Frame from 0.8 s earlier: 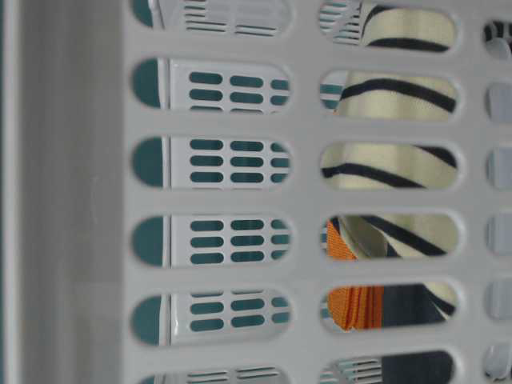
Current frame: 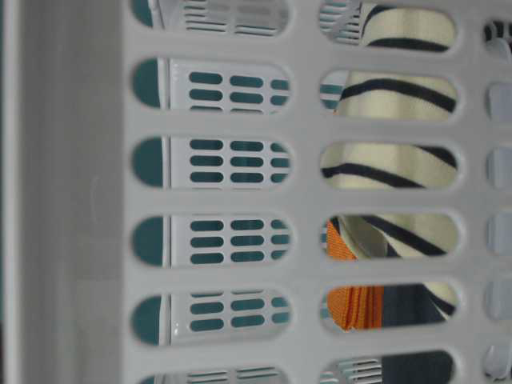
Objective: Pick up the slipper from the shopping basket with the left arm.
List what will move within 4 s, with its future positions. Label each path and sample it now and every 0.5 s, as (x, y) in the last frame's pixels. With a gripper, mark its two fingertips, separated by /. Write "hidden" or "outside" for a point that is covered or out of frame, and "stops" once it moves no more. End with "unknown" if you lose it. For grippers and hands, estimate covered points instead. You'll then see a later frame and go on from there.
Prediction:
cream and navy striped slipper: (406, 196) (410, 198) (414, 199) (309, 199) (126, 197) (42, 194) (53, 193) (105, 194) (156, 195)
black robot gripper: outside outside (432, 168)/(424, 204) (321, 168)/(316, 202) (132, 168)/(130, 198) (44, 168)/(44, 196) (51, 168)/(51, 197) (99, 168)/(99, 198) (146, 168)/(146, 199)

